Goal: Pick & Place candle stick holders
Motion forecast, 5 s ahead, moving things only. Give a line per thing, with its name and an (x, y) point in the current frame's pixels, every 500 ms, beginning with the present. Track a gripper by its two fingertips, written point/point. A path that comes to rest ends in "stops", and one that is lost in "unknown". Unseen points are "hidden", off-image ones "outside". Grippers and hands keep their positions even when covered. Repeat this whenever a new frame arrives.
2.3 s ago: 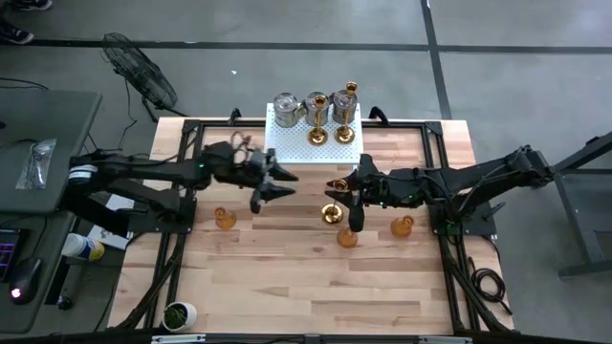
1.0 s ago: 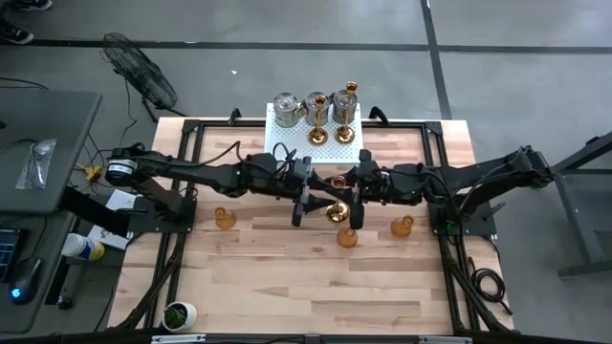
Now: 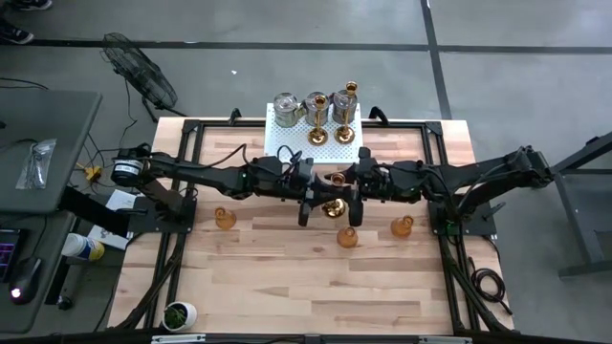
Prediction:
short gold candlestick: (335, 197) (335, 198) (326, 187) (301, 158) (284, 138) (281, 133) (286, 127) stops
robot's left gripper: (340, 192)/(340, 196) (340, 195)/(340, 196) (335, 187)/(335, 188) (302, 149)/(302, 150) (285, 131)/(286, 132) (285, 129)/(285, 129) (291, 123)/(291, 124) (292, 122)/(292, 122) stops
robot's right gripper: (324, 186)/(325, 179) (324, 188)/(326, 179) (331, 185)/(334, 171) (349, 181)/(352, 167) (353, 176)/(358, 163) (357, 164)/(361, 150) (358, 152)/(364, 139) stops

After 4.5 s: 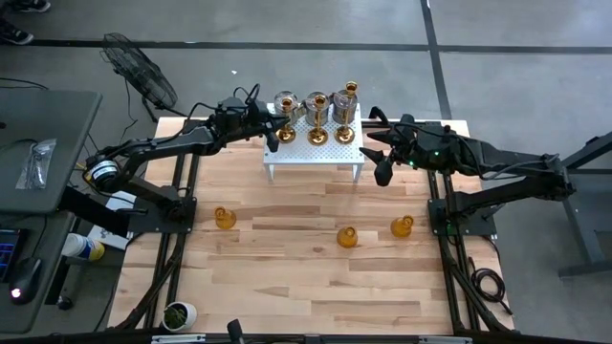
robot's left gripper: (289, 119)/(290, 119) (289, 119)/(290, 120) (287, 117)/(291, 123) (283, 114)/(288, 124) (269, 121)/(275, 132) (258, 131)/(264, 141) (257, 133)/(263, 143) stops
robot's right gripper: (359, 148)/(366, 136) (359, 148)/(366, 136) (359, 148)/(366, 136) (360, 149)/(366, 137) (361, 151)/(368, 139) (366, 160)/(373, 150) (390, 190)/(400, 186) (409, 202)/(422, 200) (403, 216)/(416, 214) (397, 225)/(410, 222) (397, 225)/(409, 222)

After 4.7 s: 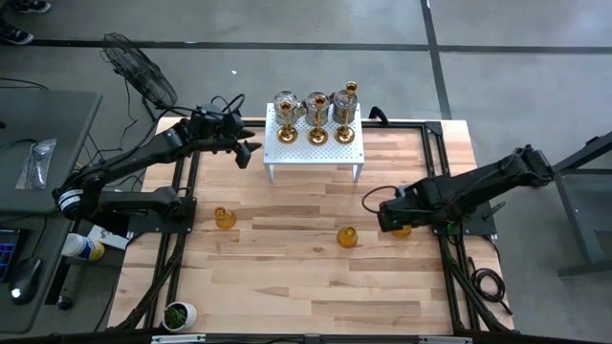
robot's right gripper: (397, 226)/(410, 223) (396, 223)/(409, 221) (397, 222)/(410, 220) (407, 236)/(420, 234) (403, 242)/(416, 240) (400, 237)/(413, 234) (402, 228)/(415, 226) (398, 223)/(411, 221) (402, 223)/(407, 222) (404, 224)/(406, 223) (393, 225)/(406, 222)

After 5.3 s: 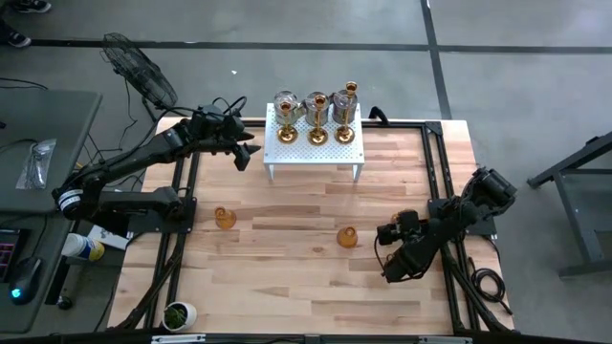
amber glass candle holder: (402, 222) (402, 221) hidden hidden (403, 211) (390, 202) (369, 187) (348, 172) (346, 162) (346, 154) (348, 154)
robot's right gripper: (395, 219)/(411, 216) (396, 216)/(408, 214) (399, 214)/(406, 213) (399, 215)/(406, 214) (396, 213)/(403, 212) (385, 203)/(391, 201) (357, 189)/(362, 186) (346, 169)/(351, 166) (344, 157)/(349, 154) (345, 152)/(350, 148) (346, 152)/(351, 148)

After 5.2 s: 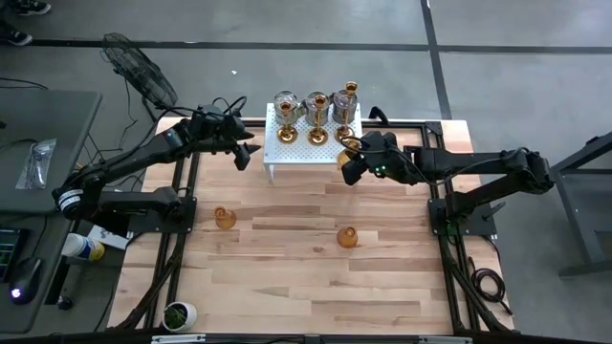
amber glass candle holder: (348, 154) (347, 151) (345, 151) (343, 151) (341, 150) stops
robot's right gripper: (346, 152)/(351, 148) (345, 149)/(350, 145) (343, 149)/(348, 146) (340, 148)/(345, 144) (334, 148)/(339, 145) (335, 140)/(340, 137) (334, 140)/(339, 137) (334, 140)/(339, 137) (333, 141)/(340, 136) stops

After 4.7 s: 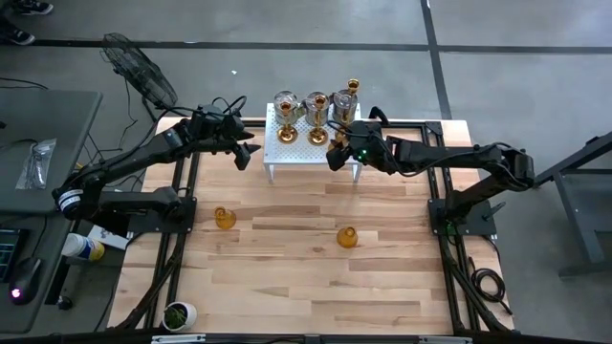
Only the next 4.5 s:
robot's right gripper: (331, 140)/(341, 134) (334, 140)/(346, 132) (343, 144)/(355, 136) (344, 141)/(356, 133) (342, 143)/(353, 135) (338, 145)/(349, 137) (340, 151)/(351, 142) (342, 161)/(352, 153) (354, 176)/(362, 167) (367, 202)/(375, 190)

